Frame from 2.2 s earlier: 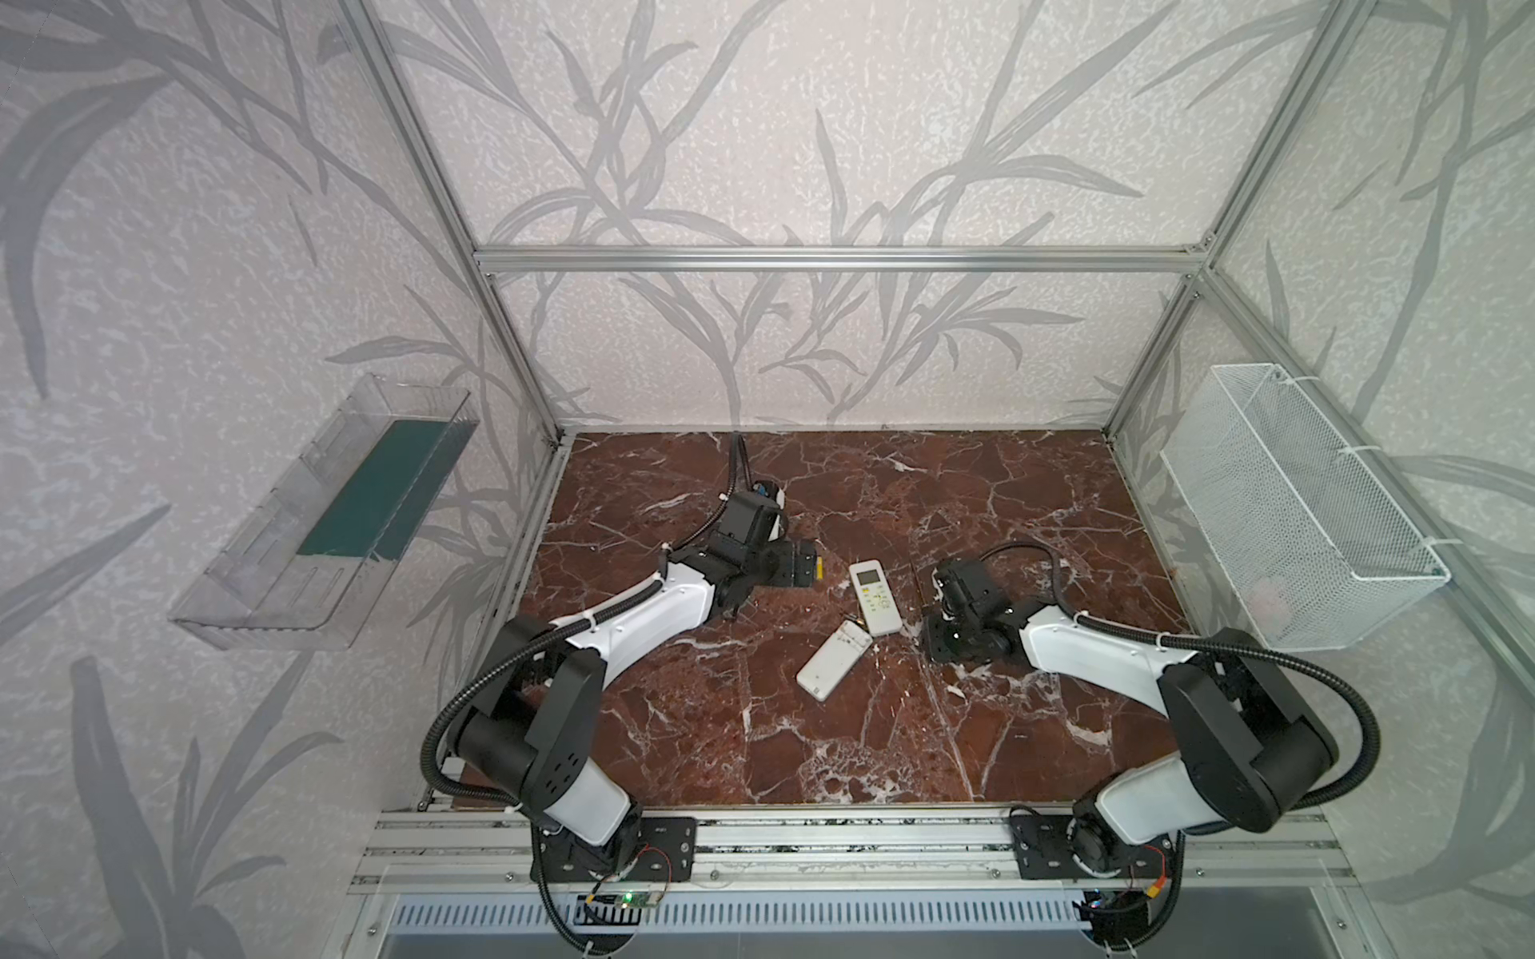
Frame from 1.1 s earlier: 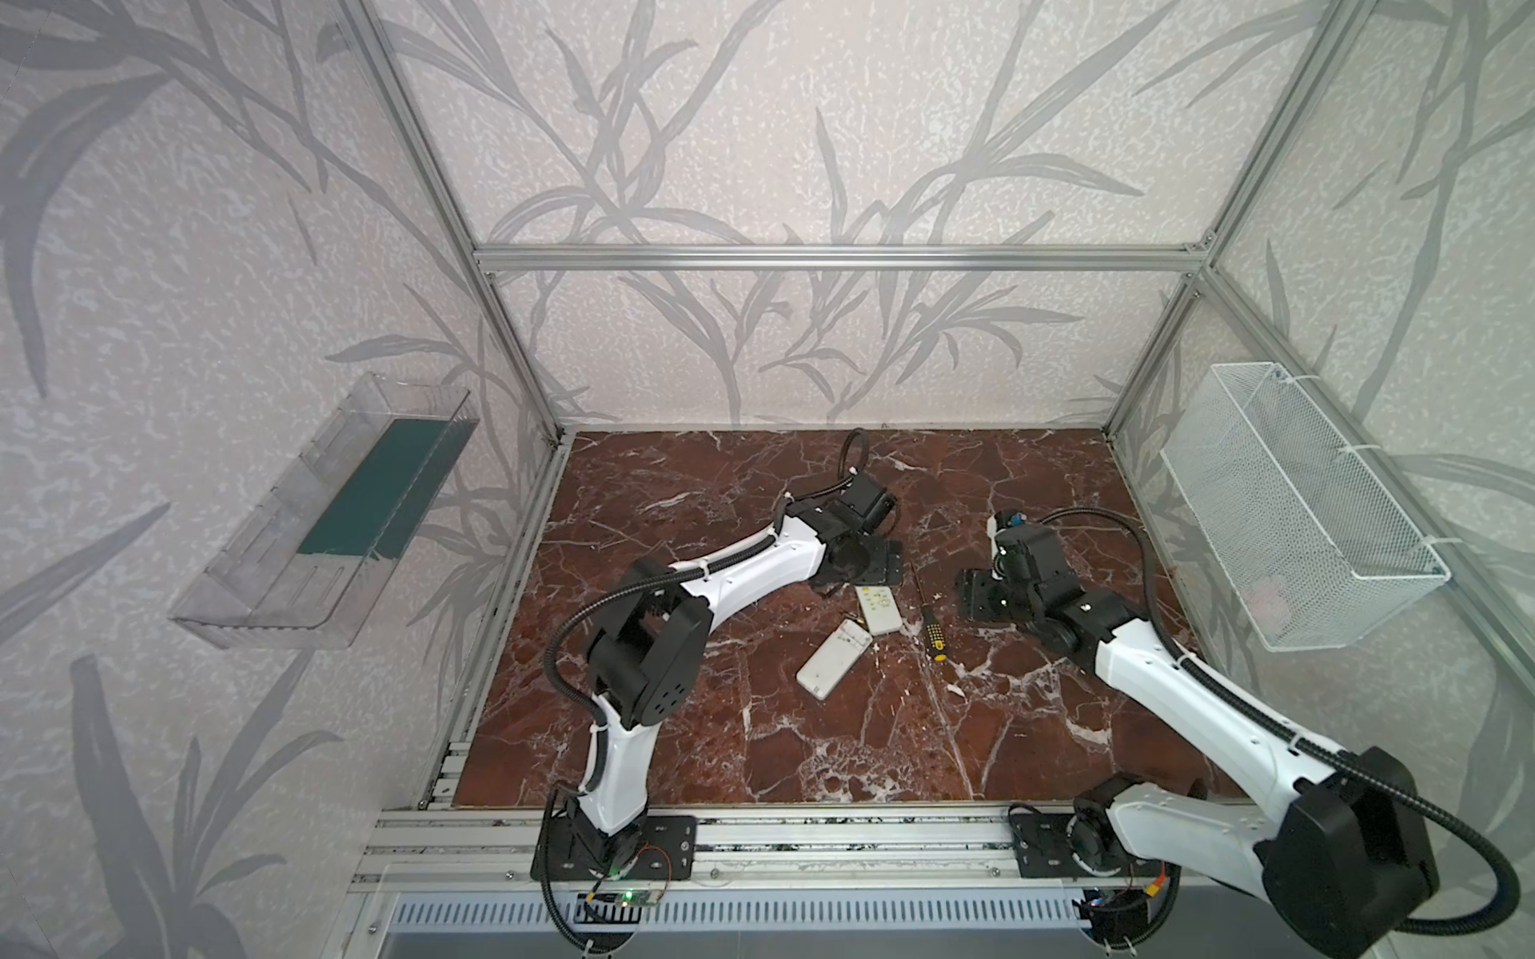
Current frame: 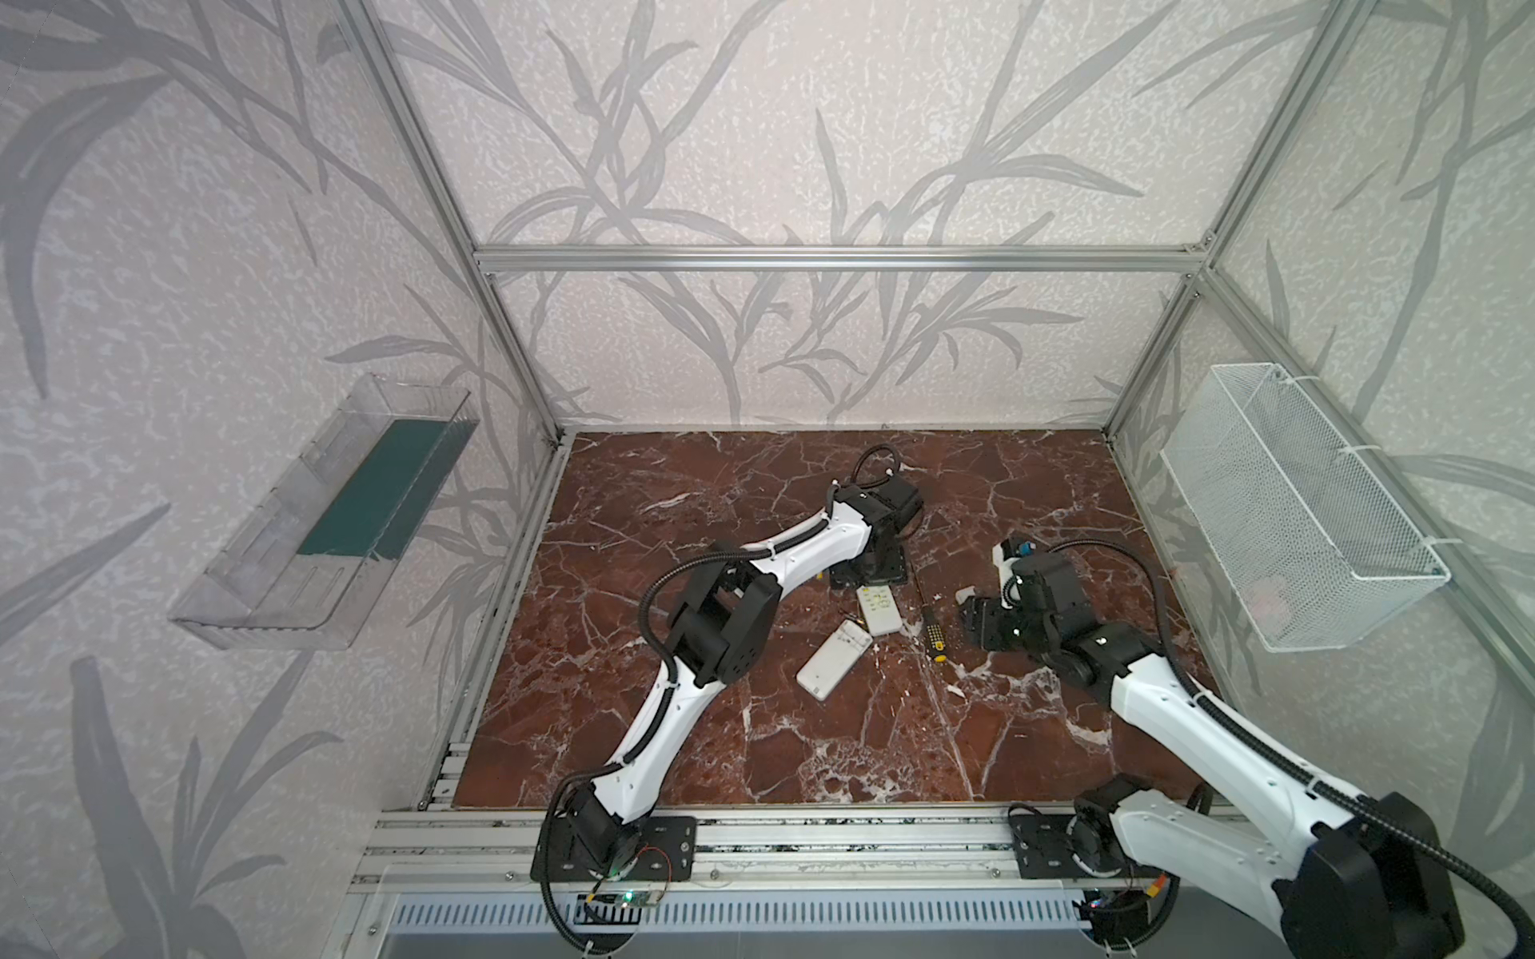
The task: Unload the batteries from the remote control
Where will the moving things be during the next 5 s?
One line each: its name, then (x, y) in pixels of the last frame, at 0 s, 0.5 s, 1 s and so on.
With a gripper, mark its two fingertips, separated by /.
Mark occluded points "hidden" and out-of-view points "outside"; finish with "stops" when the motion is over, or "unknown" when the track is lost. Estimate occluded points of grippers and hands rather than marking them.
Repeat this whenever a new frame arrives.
white remote with display and green batteries: (875, 597) (875, 599) (885, 592) (890, 586) (897, 584) (903, 575) (902, 573) (886, 549) (875, 550) (865, 558) (860, 562)
robot's left gripper: (851, 584)/(893, 581) (862, 583)/(890, 580) (874, 576)/(901, 572) (883, 555)/(910, 550) (891, 560)/(916, 554) (895, 546)/(919, 540) (860, 543)/(906, 524) (810, 543)/(862, 523) (821, 539)/(868, 516) (839, 548)/(872, 529) (852, 540)/(865, 531)
robot's right gripper: (958, 610)/(997, 612) (956, 613)/(994, 614) (947, 609)/(983, 610) (922, 594)/(945, 593) (907, 579)/(923, 579) (906, 573)/(913, 573) (900, 578)/(906, 574) (895, 563)/(902, 556) (883, 566)/(889, 558) (877, 563)/(882, 555) (872, 556)/(877, 548)

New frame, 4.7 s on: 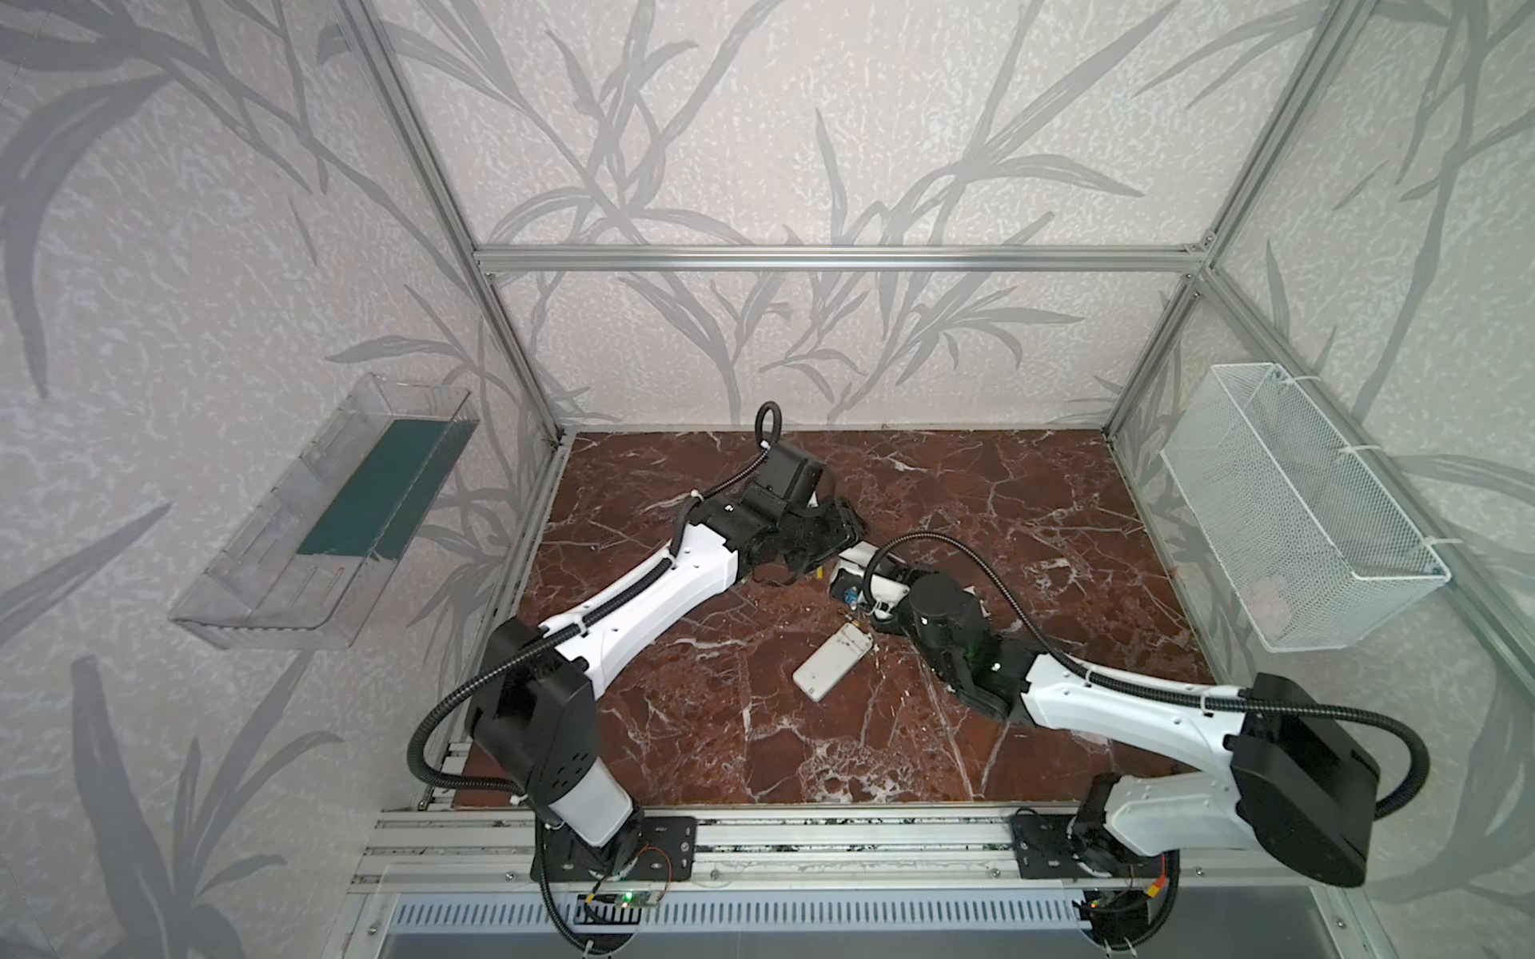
small white battery cover: hidden hidden hidden (875, 575) (875, 564) (875, 555) (877, 554) (879, 550) (897, 548) (926, 550) (955, 551)
robot's left gripper: (843, 548)/(870, 531) (857, 533)/(866, 525) (858, 534)/(864, 529) (838, 538)/(844, 534) (845, 528)/(850, 526) (843, 520)/(848, 519) (848, 520)/(852, 518) (843, 513)/(847, 511) (843, 513)/(847, 511) (847, 518)/(850, 516) (839, 536)/(843, 534)
robot's right gripper: (872, 562)/(877, 554) (873, 552)/(879, 544) (864, 562)/(877, 544) (903, 550)/(938, 519) (916, 567)/(940, 567) (891, 547)/(907, 556) (877, 546)/(892, 554) (877, 543)/(886, 548) (884, 540)/(889, 542) (879, 547)/(881, 548) (947, 545)/(950, 546)

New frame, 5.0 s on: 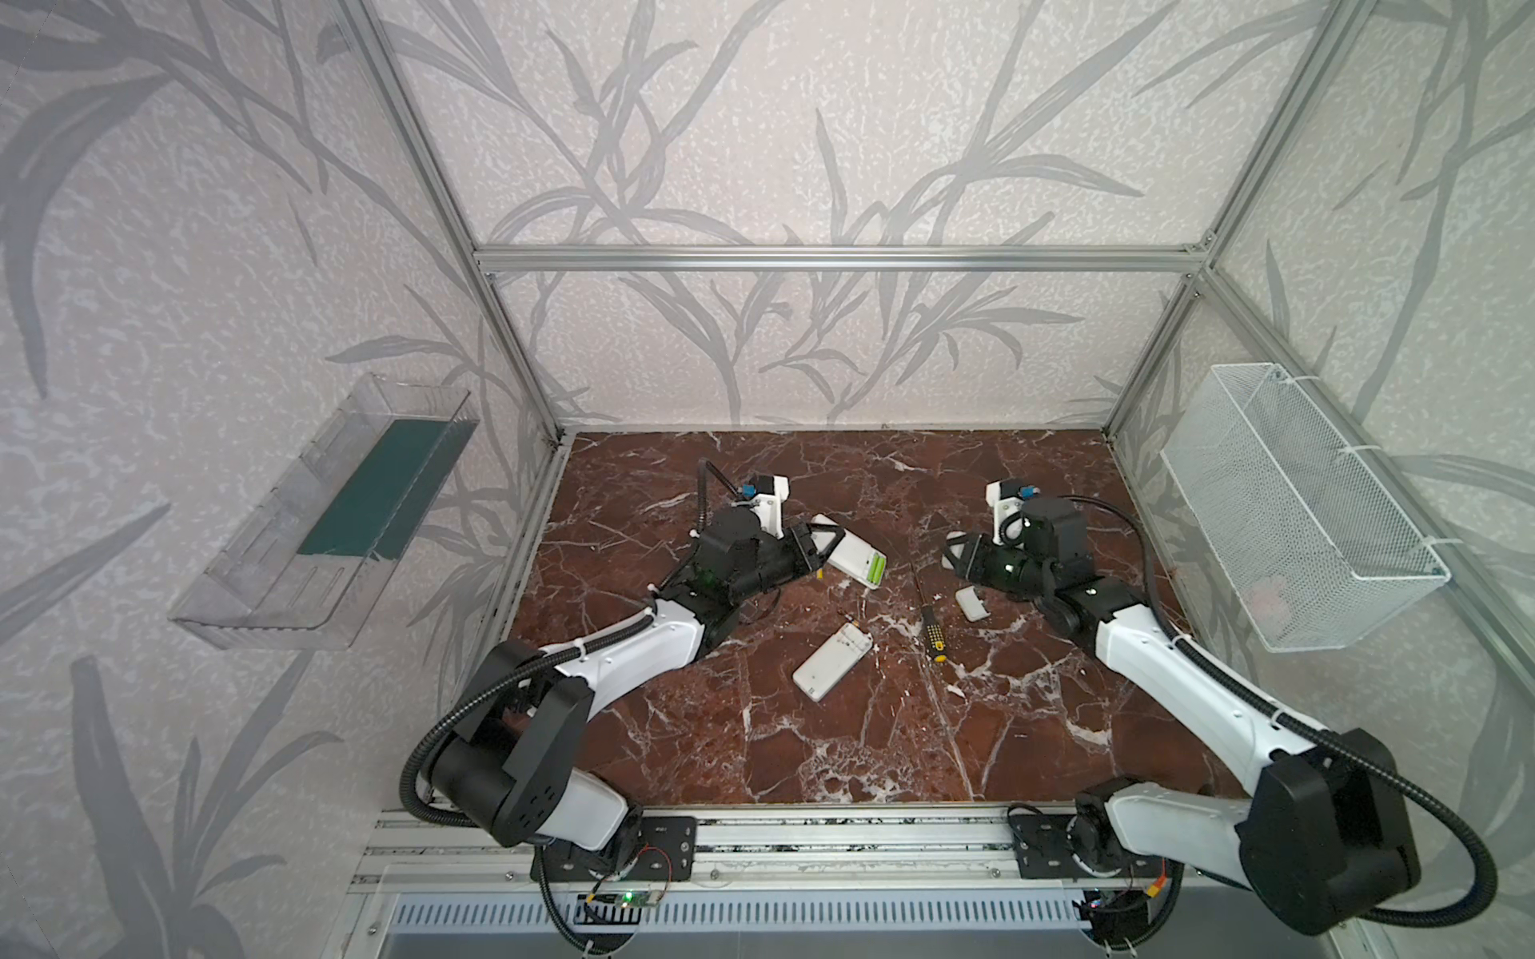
white remote with display and green batteries: (847, 551) (843, 563) (842, 574) (842, 577) (850, 576) (859, 573) (861, 571) (864, 574) (852, 614) (818, 700) (803, 709)
small white battery cover: (955, 551) hidden hidden (988, 587) hidden hidden hidden hidden hidden (988, 587) (988, 587)
robot's left gripper: (839, 536)/(843, 534) (837, 551)/(842, 549) (836, 556)/(841, 554) (837, 559)/(842, 557) (845, 567)/(850, 566) (856, 557)/(860, 555) (857, 556)/(861, 555) (851, 558)/(865, 552) (776, 539)/(809, 521) (707, 554)/(747, 526) (700, 561)/(740, 532)
robot's right gripper: (947, 545)/(950, 546) (1000, 573)/(1004, 574) (988, 580)/(1002, 584) (968, 553)/(996, 559) (878, 579)/(902, 554) (850, 602)/(871, 568) (851, 592)/(866, 568) (853, 595)/(868, 569) (856, 633)/(865, 604) (821, 734)/(824, 702) (796, 753)/(801, 725)

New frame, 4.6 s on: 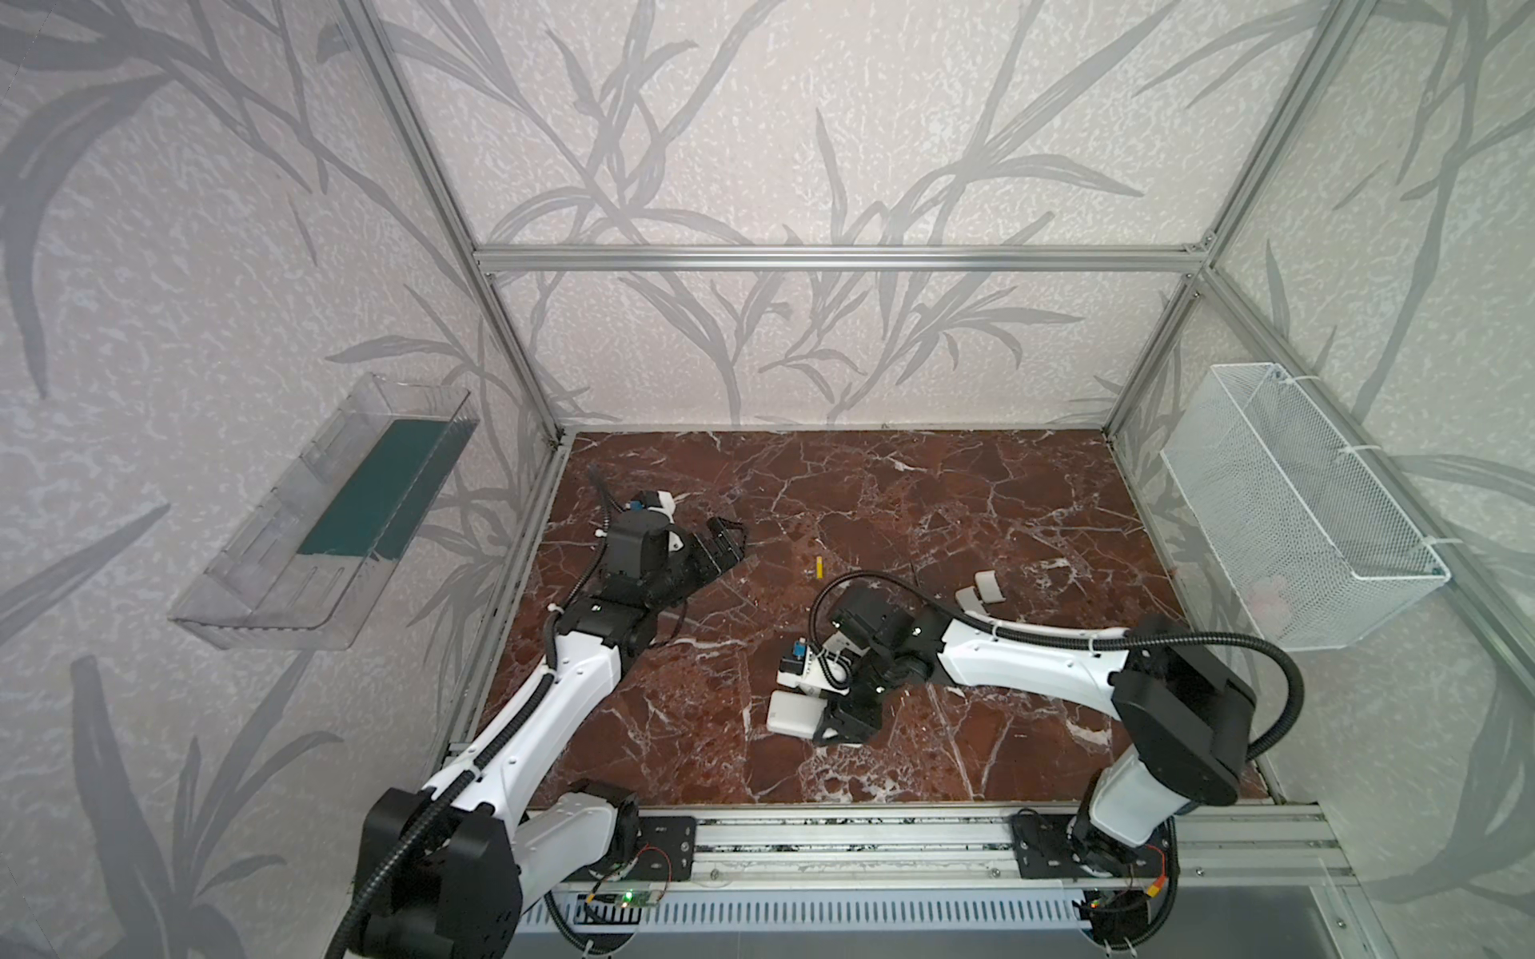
white remote with display and green batteries: (811, 719) (802, 706) (793, 693) (792, 688) (780, 694) (767, 685) (763, 666) stops
robot's right gripper: (815, 743)/(818, 711) (792, 748)/(799, 720) (789, 716)/(799, 688) (800, 707)/(804, 676) (792, 716)/(786, 684) (774, 706)/(764, 676) (776, 680)/(764, 651) (771, 677)/(759, 646) (766, 667)/(757, 633) (805, 604)/(822, 574) (926, 613)/(956, 610)

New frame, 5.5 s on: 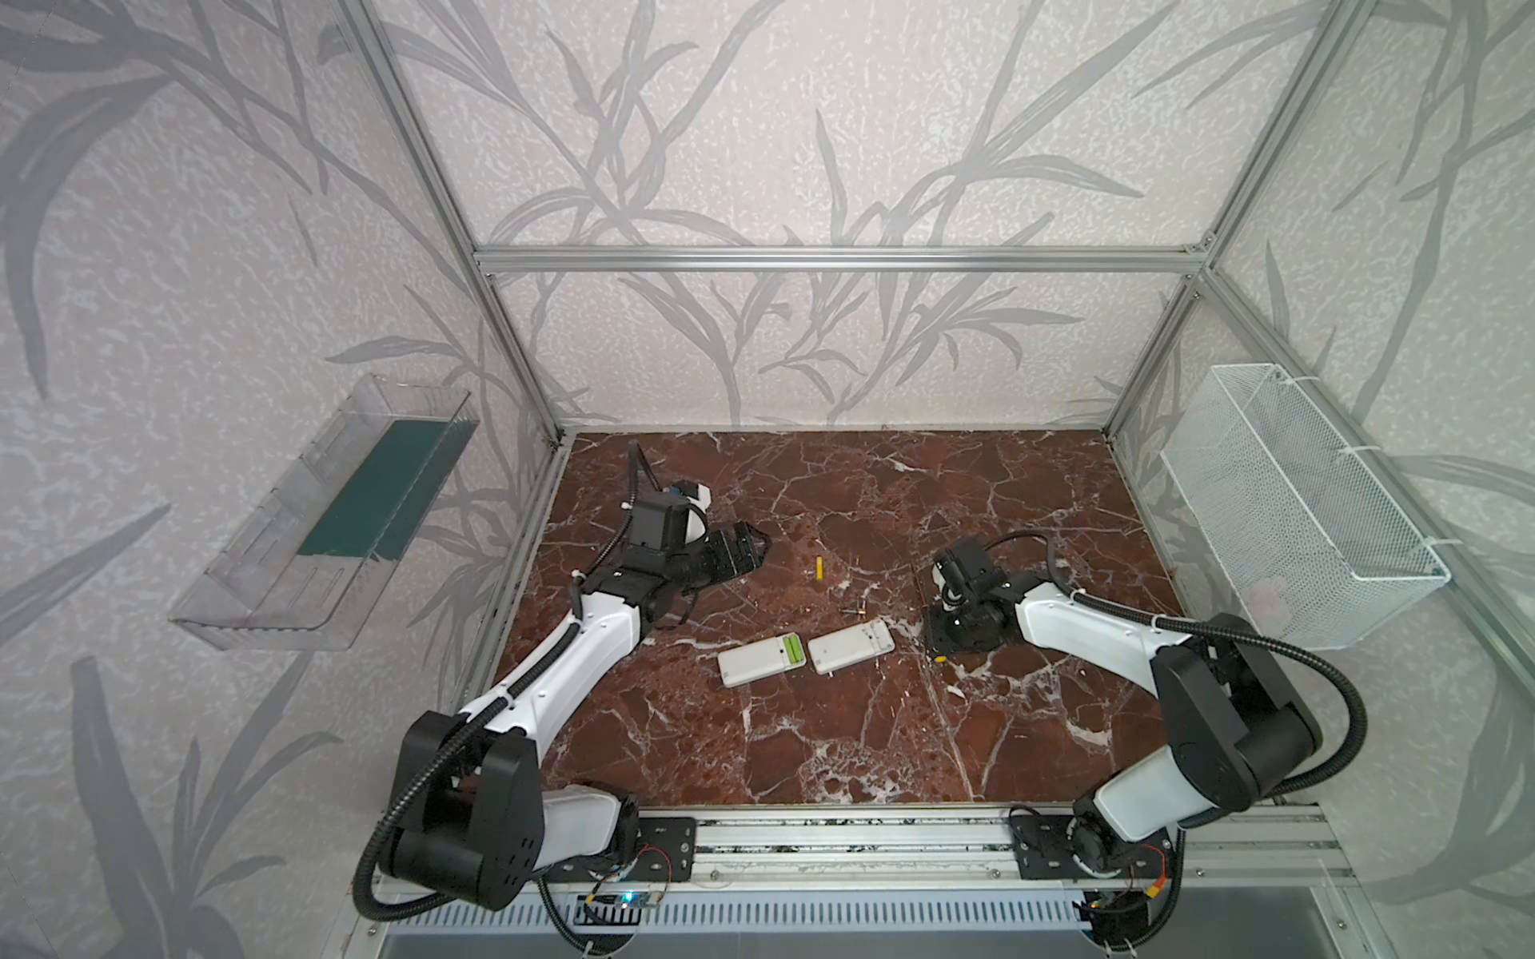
black and yellow screwdriver: (928, 619) (927, 618) (904, 613) (878, 599) (871, 589) (866, 575) (866, 556) stops
robot's left gripper: (729, 557)/(771, 541) (742, 561)/(783, 544) (792, 549)/(826, 534) (823, 537)/(839, 528) (834, 522)/(834, 522) (833, 513)/(833, 513) (827, 500)/(827, 500) stops
robot's right gripper: (925, 640)/(946, 640) (929, 641)/(941, 640) (899, 627)/(910, 619) (881, 623)/(891, 613) (878, 618)/(889, 608) (876, 610)/(887, 600) (875, 598)/(898, 572) (883, 594)/(903, 565) (872, 584)/(889, 558) stops

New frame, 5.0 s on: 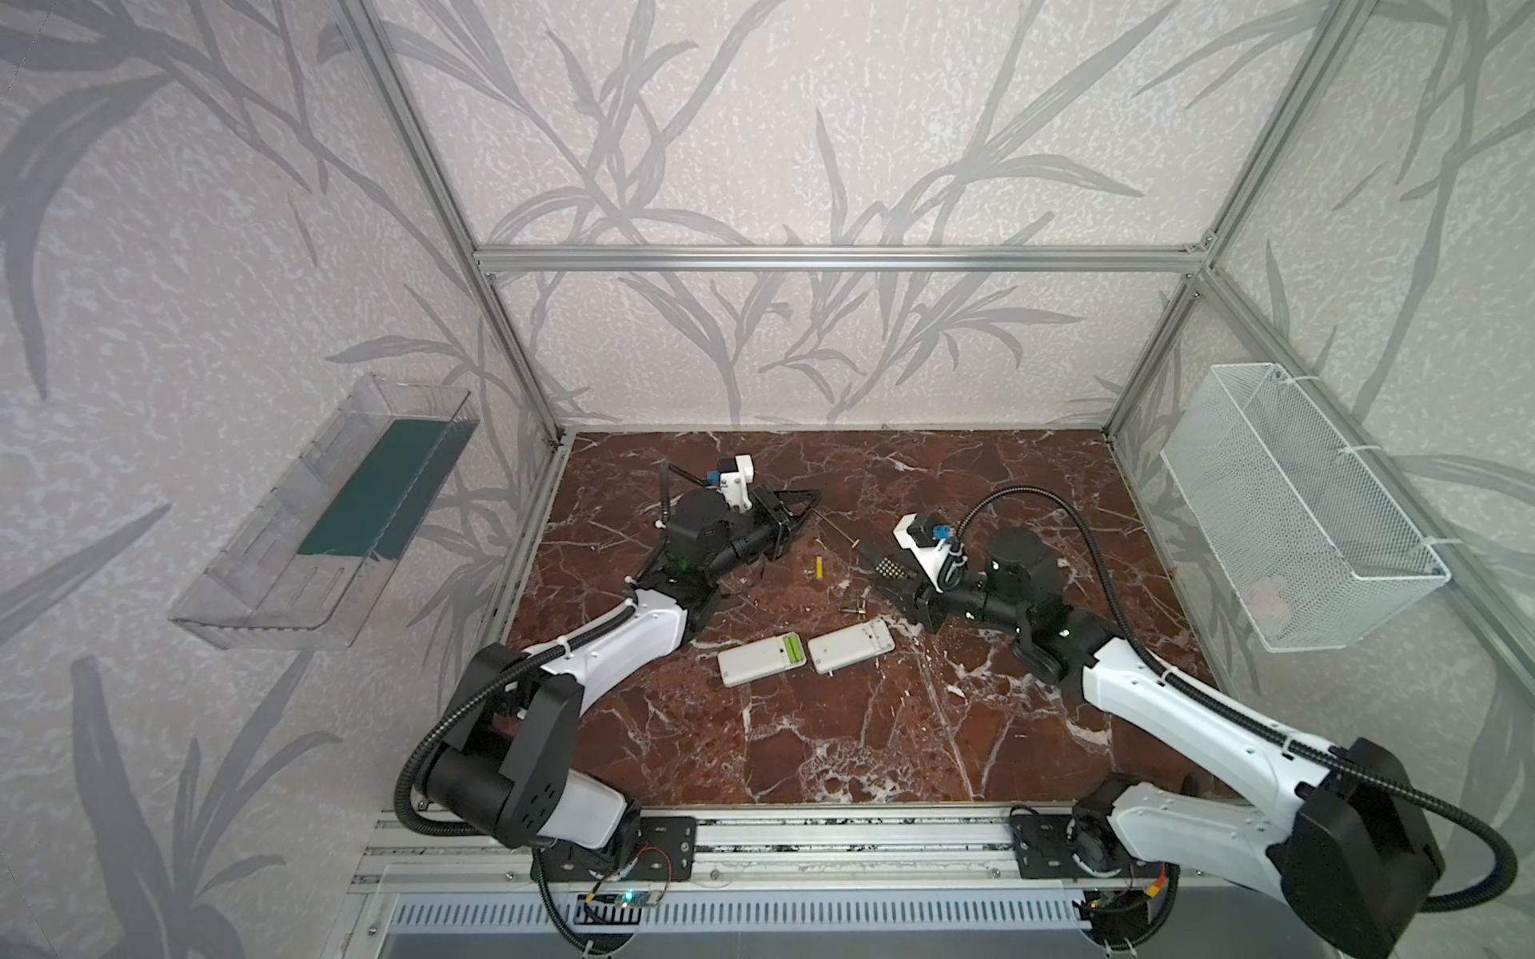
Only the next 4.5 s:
white remote with display and green batteries: (760, 659) (760, 659) (760, 659) (760, 659) (760, 659) (762, 659) (764, 659) (772, 661) (793, 664) (819, 656)
plain white remote: (851, 645) (851, 645) (851, 645) (851, 645) (851, 645) (851, 645) (851, 645) (855, 645) (860, 645) (886, 639)
black and yellow screwdriver: (868, 551) (869, 553) (871, 556) (881, 588) (891, 619) (894, 630) (896, 638) (892, 637) (885, 631) (918, 626)
robot's left gripper: (819, 494)/(819, 494) (817, 494)/(817, 494) (793, 514)/(812, 481) (715, 501)/(771, 511) (733, 576)/(758, 632) (740, 628)/(751, 686) (749, 648)/(758, 692) (753, 654)/(759, 683) (778, 656)/(783, 685) (807, 651)/(817, 678)
robot's right gripper: (871, 580)/(887, 556) (874, 571)/(883, 558) (879, 577)/(887, 565) (894, 606)/(903, 593) (898, 639)/(907, 627) (897, 656)/(906, 645) (896, 654)/(906, 643) (900, 650)/(910, 640) (902, 651)/(912, 640) (932, 647)/(944, 637)

